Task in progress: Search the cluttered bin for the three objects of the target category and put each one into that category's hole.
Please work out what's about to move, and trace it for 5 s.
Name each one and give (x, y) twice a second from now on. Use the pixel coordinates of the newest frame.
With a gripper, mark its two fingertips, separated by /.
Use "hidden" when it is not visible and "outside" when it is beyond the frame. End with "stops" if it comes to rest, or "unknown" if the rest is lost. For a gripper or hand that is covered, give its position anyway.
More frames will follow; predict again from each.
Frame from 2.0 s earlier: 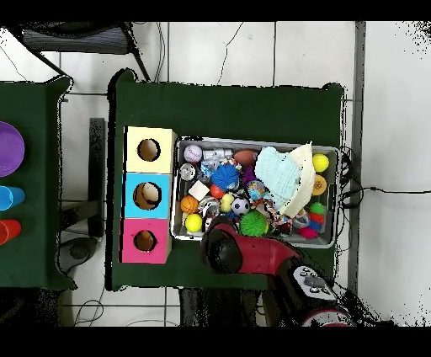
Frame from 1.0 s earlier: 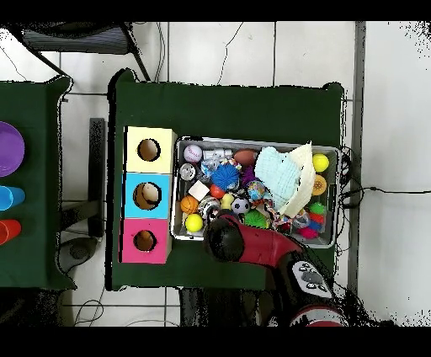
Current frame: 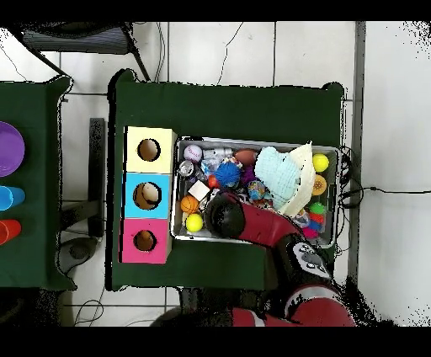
gripper: (218, 189)/(230, 193) (215, 184)/(227, 188) (215, 185)/(227, 188) (220, 184)/(232, 188) (226, 178)/(238, 183) (223, 189)/(234, 194) (220, 197)/(231, 202) (220, 197)/(231, 202) (220, 197)/(231, 201) (224, 197)/(226, 198) (226, 198)/(228, 198)

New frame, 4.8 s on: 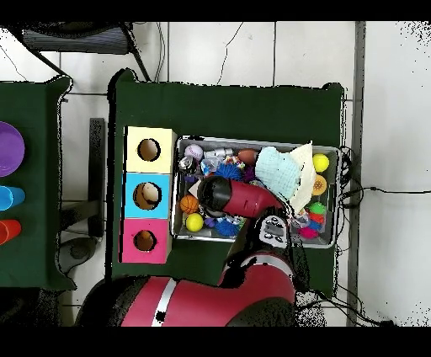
pale yellow toy: hidden hidden hidden hidden hidden hidden (164, 218) (161, 230) (154, 240) (145, 242) (137, 247)
gripper: (225, 197)/(227, 198) (227, 195)/(229, 196) (229, 183)/(231, 184) (216, 176)/(219, 177) (171, 198)/(173, 199) (157, 199)/(159, 201) (164, 201)/(167, 203) (164, 220)/(166, 222) (157, 233)/(160, 234) (150, 230)/(153, 232) (142, 236)/(144, 237)

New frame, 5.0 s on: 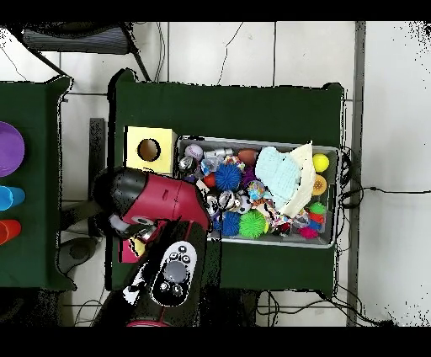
gripper: (142, 236)/(144, 237) (141, 238)/(144, 240) (142, 244)/(144, 246) (141, 247)/(143, 249) (140, 247)/(143, 249) (137, 243)/(148, 250) (142, 233)/(153, 241) (142, 228)/(153, 236) (141, 218)/(153, 227) (155, 193)/(167, 201) (201, 150)/(213, 159)

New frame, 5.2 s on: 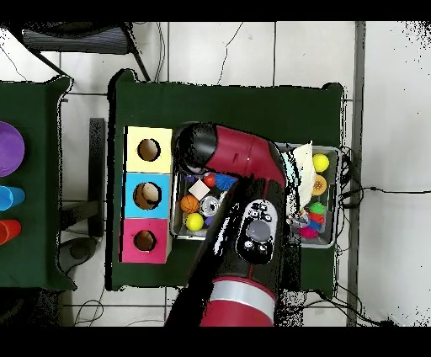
blue spiky ball: (228, 177) (228, 177) (228, 177) (228, 178) (228, 179) (227, 182) (226, 186) (224, 190) hidden hidden (222, 189)
gripper: (214, 149)/(225, 158) (230, 155)/(241, 163) (230, 153)/(241, 160) (227, 156)/(238, 163) (228, 161)/(238, 167) (228, 172)/(239, 178) (227, 177)/(238, 183) (221, 188)/(232, 194) (215, 199)/(226, 205) (214, 193)/(226, 200) (226, 176)/(237, 182)

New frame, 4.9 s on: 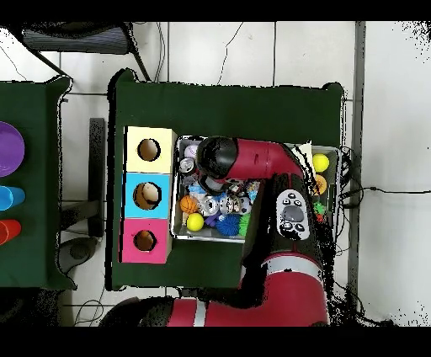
light blue cloth: (278, 175) (278, 175) (278, 175) (279, 176) (282, 177) (283, 177) (281, 176) (274, 180) (265, 185) (257, 187) (243, 194)
gripper: (223, 180)/(234, 186) (240, 158)/(252, 164) (261, 147)/(272, 154) (269, 164)/(280, 170) (275, 164)/(286, 170) (285, 163)/(285, 163) (282, 162)/(282, 162) (274, 174)/(274, 174) (267, 180)/(267, 180) (256, 189)/(256, 189) (246, 198)/(246, 198)

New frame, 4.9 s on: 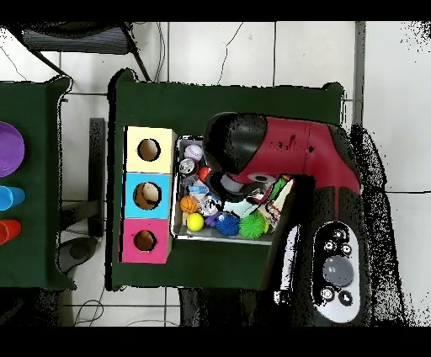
light blue cloth: (246, 193) (218, 200) (200, 198) (201, 186) (209, 175) (208, 170) (207, 168) stops
gripper: (249, 196)/(249, 196) (227, 202)/(227, 202) (206, 198)/(206, 198) (205, 181)/(205, 181) (209, 167)/(212, 168) (207, 167)/(220, 174) (220, 152)/(234, 158) (242, 152)/(254, 158) (262, 171)/(274, 178) (268, 186)/(279, 194) (261, 195)/(271, 204)

